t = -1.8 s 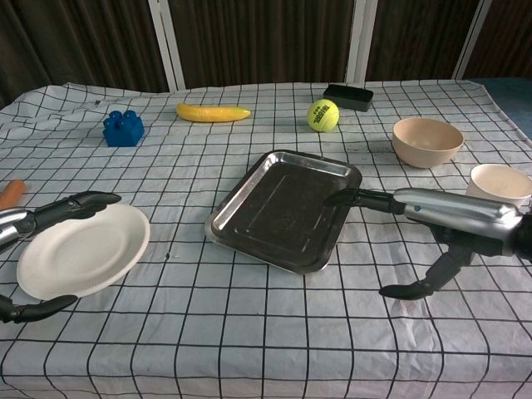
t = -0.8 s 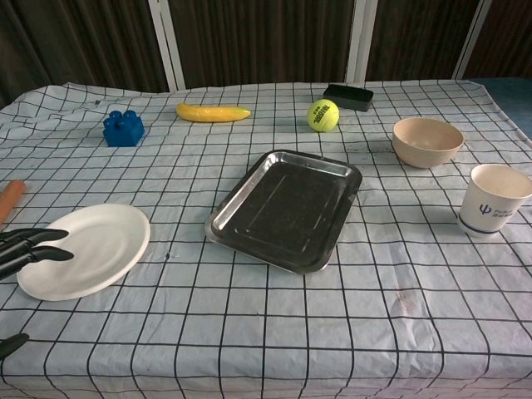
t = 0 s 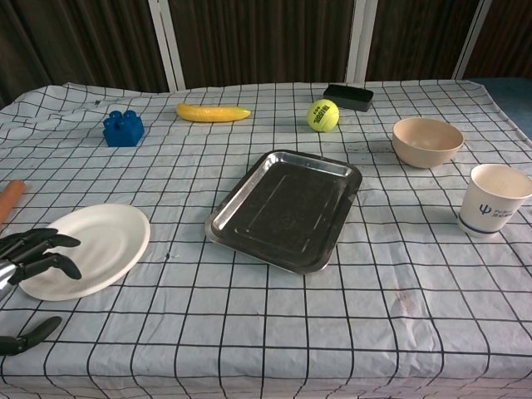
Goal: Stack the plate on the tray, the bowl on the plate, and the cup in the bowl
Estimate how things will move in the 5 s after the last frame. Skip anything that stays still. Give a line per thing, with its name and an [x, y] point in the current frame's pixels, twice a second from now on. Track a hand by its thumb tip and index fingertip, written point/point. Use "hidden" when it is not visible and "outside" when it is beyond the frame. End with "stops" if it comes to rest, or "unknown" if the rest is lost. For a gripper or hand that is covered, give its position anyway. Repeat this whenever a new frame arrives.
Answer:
white paper plate: [84, 251] [87, 246] [90, 244] [91, 242] [89, 236] [75, 215] [85, 148] [207, 128] [265, 169] [282, 205] [274, 215]
left robot hand: [61, 318]/[80, 278] [65, 302]/[80, 278] [70, 292]/[83, 273] [68, 286]/[77, 274] [61, 271]/[66, 265] [36, 229]/[39, 224] [39, 153]/[41, 148] [167, 125]/[169, 119] [231, 172]/[235, 167] [249, 220]/[259, 187] [225, 239]/[244, 165]

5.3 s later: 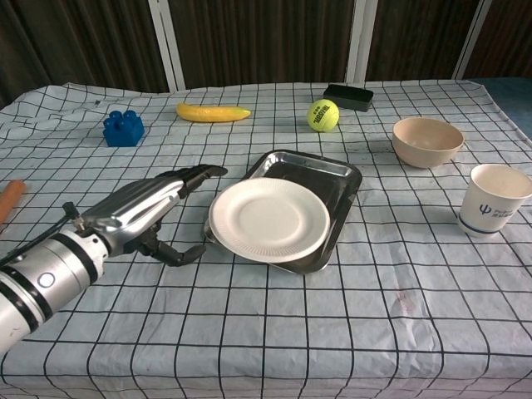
white paper plate: [269, 219] [269, 219] [269, 219] [271, 218] [278, 206] [286, 192] [286, 192] [286, 193] [289, 199] stops
left robot hand: [205, 247]/[227, 171] [47, 226]/[78, 155] outside outside outside outside outside outside outside outside outside
right robot hand: outside [530, 195]/[506, 142] [317, 249]/[267, 241] [245, 257]/[214, 252] [261, 236]/[235, 233] [296, 207]/[269, 199] [319, 188]/[291, 177] [319, 198]/[293, 197] [318, 206]/[292, 209] [324, 198]/[296, 197] [365, 168]/[332, 149]

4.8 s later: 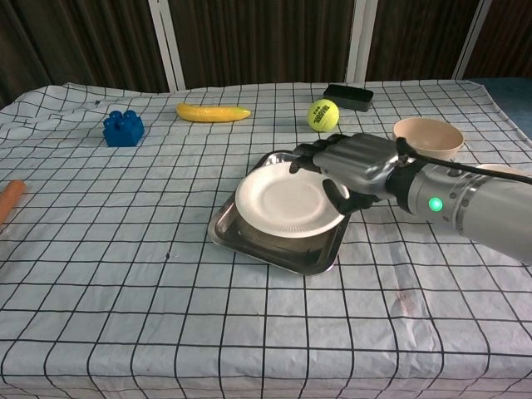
beige bowl: [427, 142] [427, 142] [427, 142] [429, 145] [422, 134] [364, 127] [300, 166] [292, 176] stops
right robot hand: [326, 181]/[292, 172] [424, 147]/[393, 115] [444, 161]/[424, 135] [435, 170]/[429, 149] [425, 157]/[422, 135] [371, 152]/[367, 130] [311, 193]/[304, 175] [308, 199]/[279, 161] [427, 186]/[384, 139] [522, 189]/[487, 137] [530, 224]/[507, 179]

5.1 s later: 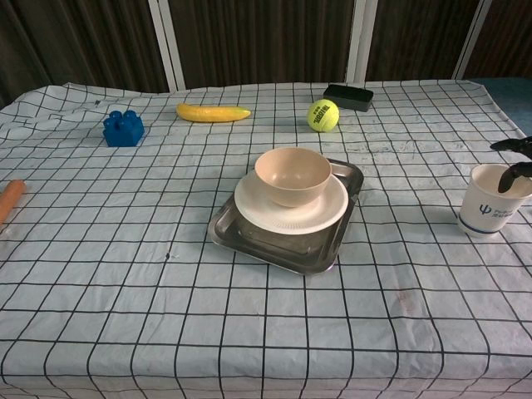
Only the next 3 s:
white paper cup: [494, 199] [494, 199] [485, 174] [386, 138] [299, 145] [292, 164] [294, 165]
right robot hand: [530, 233]/[501, 191] [496, 227]/[484, 188] [486, 202]/[479, 162] [385, 166]/[379, 126] [298, 170]/[290, 136] [303, 166]/[298, 157] [350, 150]/[320, 108]

